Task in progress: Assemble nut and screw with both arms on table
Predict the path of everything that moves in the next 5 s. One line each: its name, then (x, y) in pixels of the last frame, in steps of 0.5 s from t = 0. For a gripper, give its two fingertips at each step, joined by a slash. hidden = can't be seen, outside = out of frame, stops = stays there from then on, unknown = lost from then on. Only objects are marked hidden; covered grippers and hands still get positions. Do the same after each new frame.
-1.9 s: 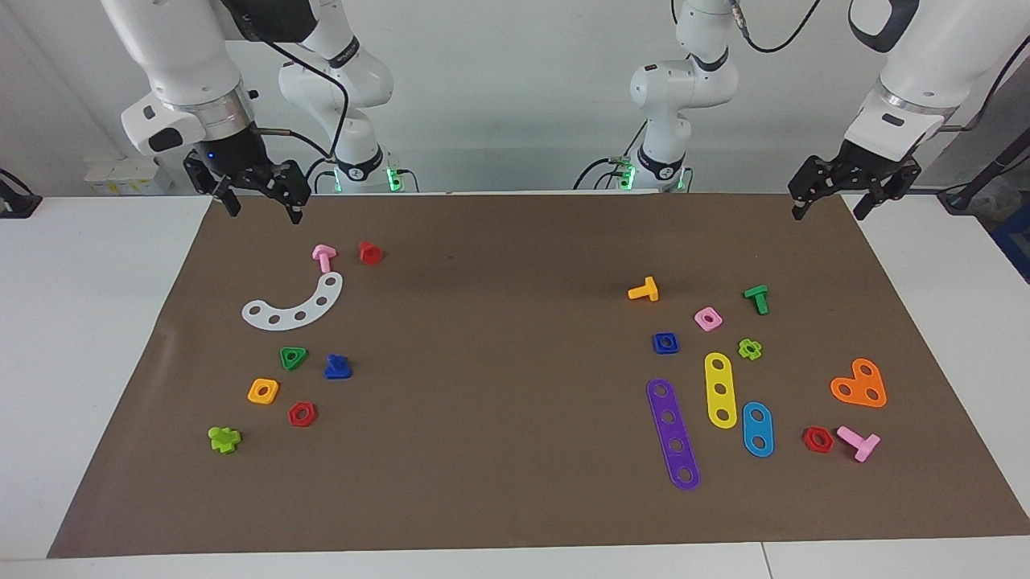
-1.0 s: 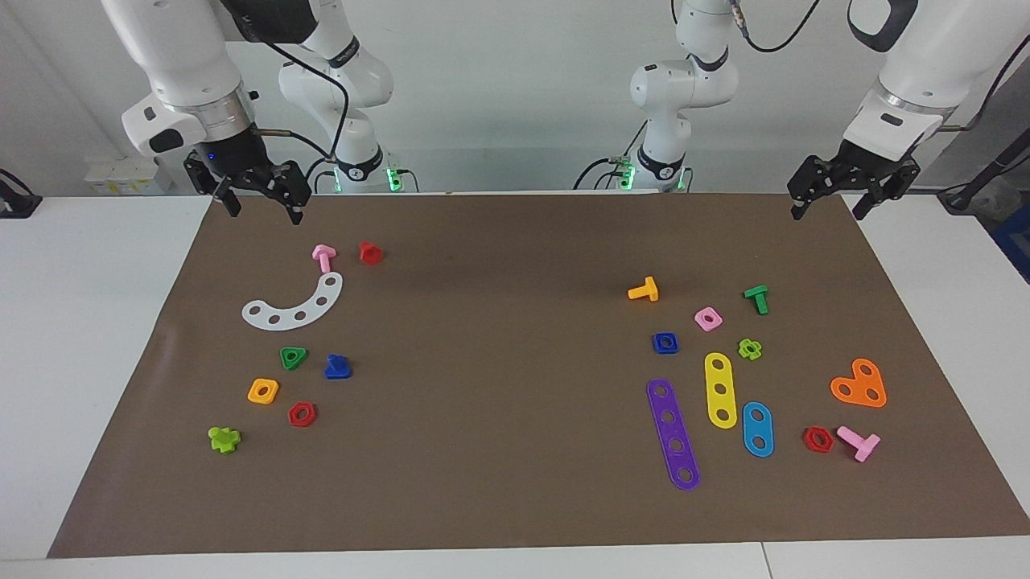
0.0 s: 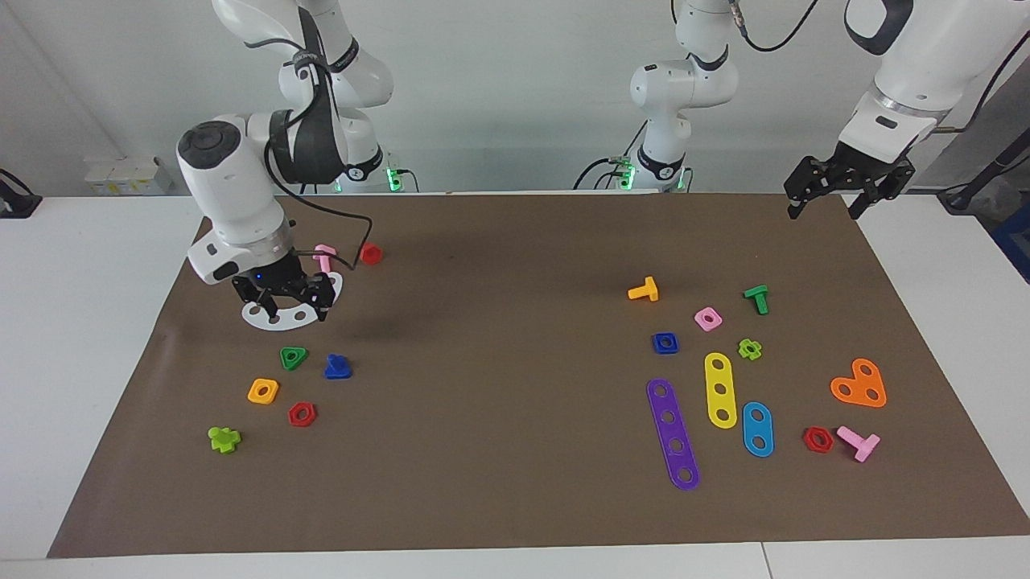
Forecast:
blue triangular-head screw: (338, 367) (338, 367) (338, 367) (338, 367) (338, 367) (373, 367) (448, 350) (506, 335) stops
blue square nut: (665, 343) (665, 343) (665, 343) (665, 343) (665, 343) (665, 343) (665, 343) (666, 343) (669, 341) (600, 326) (547, 323)
robot's left gripper: (796, 213)/(853, 213) (778, 226)/(833, 226) (728, 265)/(777, 265) (674, 312)/(717, 308) (663, 343)/(699, 339) (648, 346)/(681, 343) (649, 344)/(680, 343) (656, 343)/(677, 343) (659, 340)/(680, 341) (588, 327)/(609, 325) (512, 314)/(532, 311)
robot's right gripper: (276, 315)/(322, 318) (295, 360)/(336, 362) (309, 367)/(346, 368) (321, 370)/(345, 370) (330, 370)/(340, 370) (354, 368)/(364, 369) (446, 348)/(456, 349) (503, 336)/(512, 336) (505, 334)/(526, 336) (426, 323)/(473, 331) (307, 291)/(357, 300)

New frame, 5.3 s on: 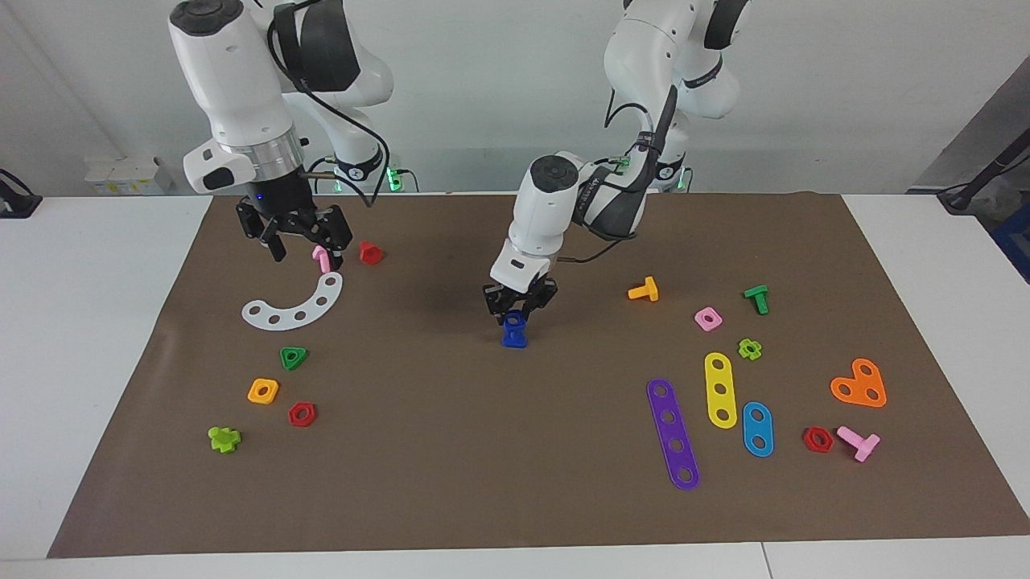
robot's left gripper: (500, 323)/(521, 320) (504, 328)/(524, 325) (504, 329)/(524, 325) (501, 326)/(521, 322) (493, 326)/(530, 320) (555, 336)/(600, 327) (688, 315)/(736, 313) (752, 268)/(802, 268) (766, 231)/(819, 231) (775, 229)/(831, 230) (799, 232)/(859, 229)
robot's right gripper: (283, 259)/(335, 266) (255, 240)/(313, 245) (257, 242)/(315, 246) (258, 242)/(316, 247) (259, 243)/(317, 247) (260, 243)/(318, 247) (261, 243)/(319, 247) (262, 241)/(320, 246) (257, 232)/(315, 237) (251, 223)/(310, 228) (252, 220)/(310, 225)

